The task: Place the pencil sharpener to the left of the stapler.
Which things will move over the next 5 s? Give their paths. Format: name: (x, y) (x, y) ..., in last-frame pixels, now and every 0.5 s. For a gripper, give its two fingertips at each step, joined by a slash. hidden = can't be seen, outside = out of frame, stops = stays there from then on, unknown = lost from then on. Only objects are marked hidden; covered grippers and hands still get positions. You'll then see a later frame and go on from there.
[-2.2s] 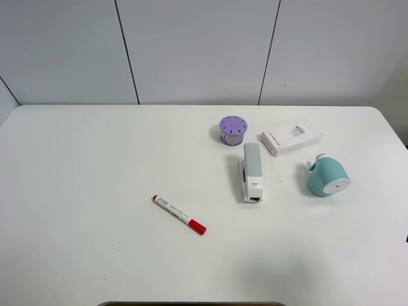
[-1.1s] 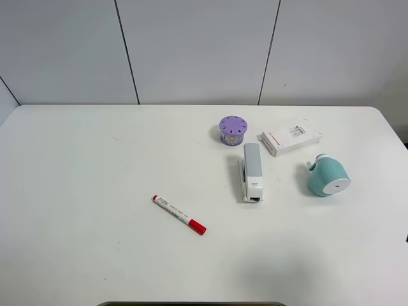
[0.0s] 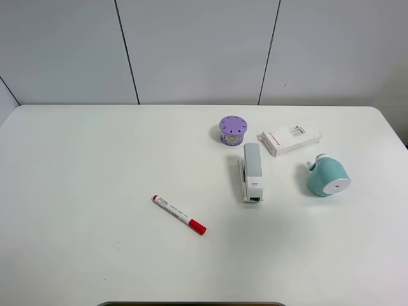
black robot gripper: outside (378, 152)/(407, 153) (353, 146)/(403, 147) (330, 156)/(385, 156) (314, 171)/(362, 171) (308, 180)/(353, 179) (303, 185)/(349, 184) (307, 187)/(348, 183) stops

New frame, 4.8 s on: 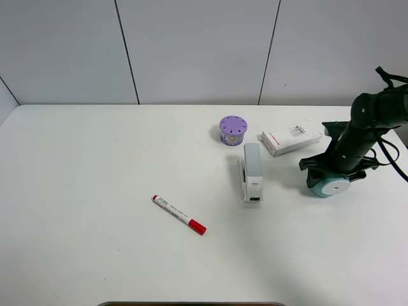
teal pencil sharpener: (328, 177) (327, 175) (307, 145) (286, 115) (265, 84) (222, 108) (201, 132) (196, 152) (196, 164) (196, 168) (196, 168)
black robot gripper: (309, 187)/(346, 183) (308, 186)/(345, 182) (285, 154)/(326, 152) (262, 123)/(307, 122) (239, 91)/(288, 92) (200, 115)/(242, 115) (182, 140)/(219, 140) (178, 161)/(212, 160) (178, 174)/(211, 173) (179, 178)/(211, 177) (179, 178)/(211, 177)

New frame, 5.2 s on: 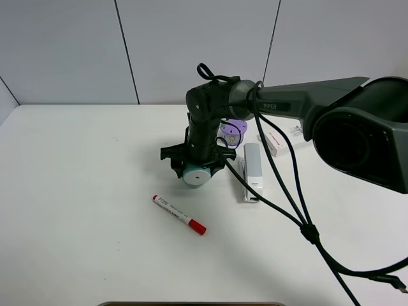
black robot gripper: (179, 178)/(211, 177) (179, 178)/(211, 176) (176, 171)/(214, 169) (173, 165)/(216, 162) (178, 133)/(228, 131) (196, 92)/(252, 88) (251, 68)/(310, 63) (322, 66)/(382, 62) (391, 98)/(407, 96) outside outside

